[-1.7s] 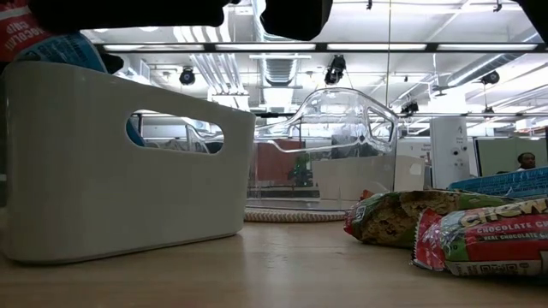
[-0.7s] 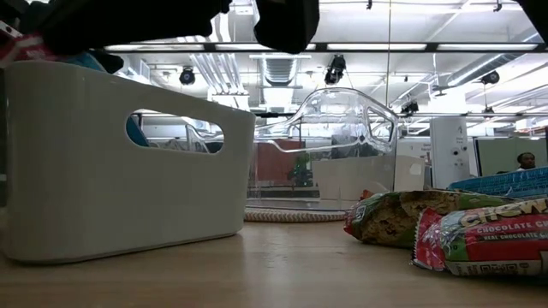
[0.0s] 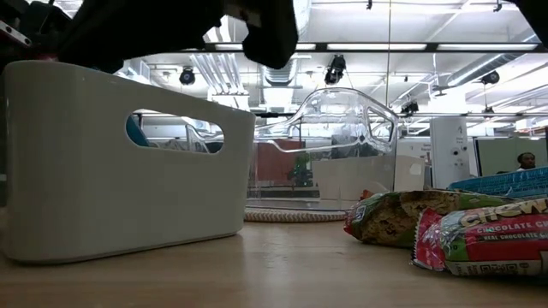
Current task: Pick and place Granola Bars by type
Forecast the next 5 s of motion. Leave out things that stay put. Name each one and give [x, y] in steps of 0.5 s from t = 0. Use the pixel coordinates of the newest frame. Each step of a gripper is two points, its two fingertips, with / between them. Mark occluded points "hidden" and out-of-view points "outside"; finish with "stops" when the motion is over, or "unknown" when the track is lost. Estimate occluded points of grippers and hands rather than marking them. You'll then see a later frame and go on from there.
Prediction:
right gripper: [53, 67]/[67, 74] [56, 72]/[70, 80] [53, 74]/[81, 86] [54, 73]/[92, 90] outside outside outside outside outside outside outside

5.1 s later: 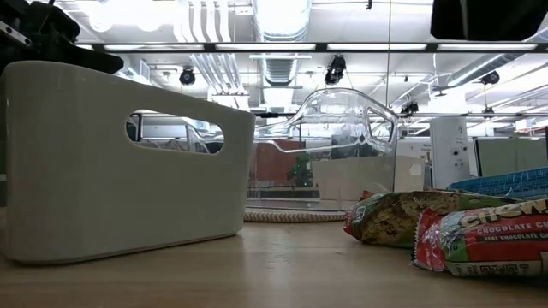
green and red Chewy granola bar: [454, 220] [454, 220] [454, 220] [454, 220] [454, 220] [457, 220] [458, 185] [456, 126] [416, 19] hidden hidden
right gripper: outside [435, 83]/[485, 46] [435, 165]/[458, 128] [409, 210]/[432, 197] [408, 240]/[437, 221] [409, 241]/[433, 227] [401, 204]/[427, 192] [392, 146]/[419, 138] [369, 29]/[395, 32] outside outside

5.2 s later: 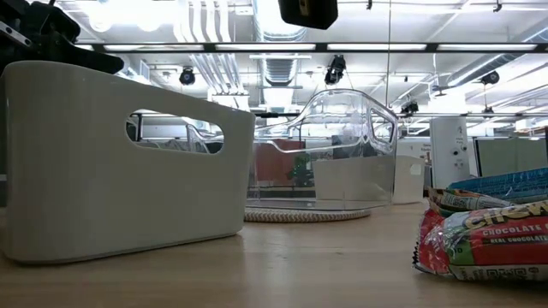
green and red Chewy granola bar: hidden hidden [174, 27] [170, 62] [168, 36] [182, 50] [175, 88] [163, 129] [157, 148] [155, 152] [154, 154]
right gripper: outside outside [122, 21]/[144, 31] [124, 58]/[147, 64] [125, 32]/[147, 41] [133, 51]/[157, 59] [131, 59]/[159, 73] [126, 61]/[159, 83] [124, 60]/[157, 86] [123, 57]/[154, 84] [122, 56]/[152, 82]

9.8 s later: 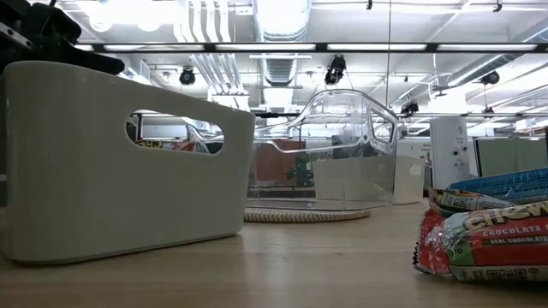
right gripper: outside outside outside outside [546, 81]/[541, 90] [546, 127]/[545, 131] [546, 180]/[546, 176] [546, 215]/[546, 204] [546, 229]/[546, 216] [546, 244]/[546, 229] [546, 249]/[546, 234]

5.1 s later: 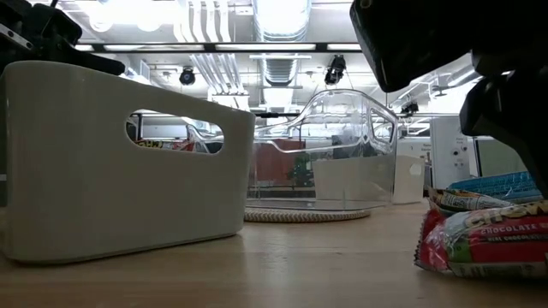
red Chewy chocolate chip bar: [509, 240] [509, 235] [510, 239] [505, 174] [428, 44] hidden hidden hidden [122, 12] [122, 36] [122, 67]
right gripper: [546, 250]/[546, 234] [546, 246]/[546, 234] [546, 248]/[546, 234] [546, 180]/[546, 167] [404, 58]/[411, 47] outside outside outside [93, 12]/[128, 7] [93, 36]/[127, 35] [94, 65]/[125, 70]

